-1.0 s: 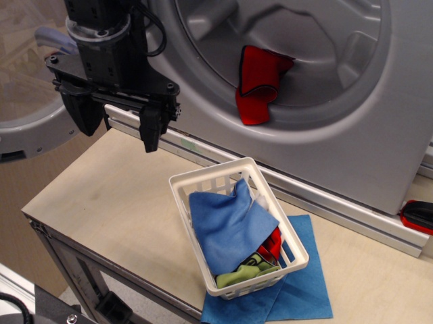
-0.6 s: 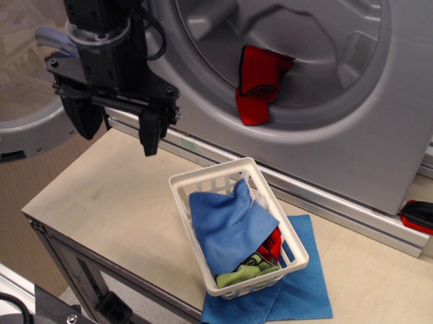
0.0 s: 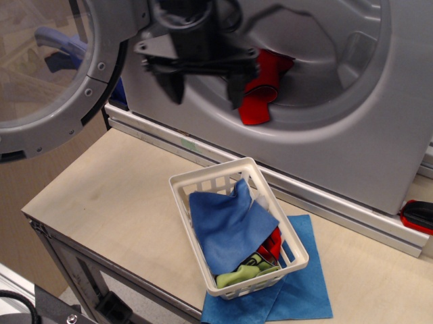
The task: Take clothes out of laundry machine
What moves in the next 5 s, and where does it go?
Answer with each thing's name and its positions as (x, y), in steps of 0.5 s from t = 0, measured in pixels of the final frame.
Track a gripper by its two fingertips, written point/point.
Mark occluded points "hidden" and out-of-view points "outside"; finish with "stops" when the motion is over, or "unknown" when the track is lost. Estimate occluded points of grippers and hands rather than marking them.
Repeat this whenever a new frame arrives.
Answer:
red cloth with black trim: (260, 82) (260, 82) (260, 82) (257, 92) (257, 95) (255, 98) (244, 89) (220, 125) (201, 192) (223, 185) (221, 226)
black two-finger gripper: (177, 103)/(235, 108) (214, 83)/(269, 89) (231, 62)/(283, 63) (232, 83)/(280, 85) (238, 88)/(275, 90) (247, 92)/(263, 93) (239, 81)/(249, 81) (212, 118)/(223, 119) (194, 184)/(206, 186) (203, 180)/(228, 180) (195, 173)/(254, 171)

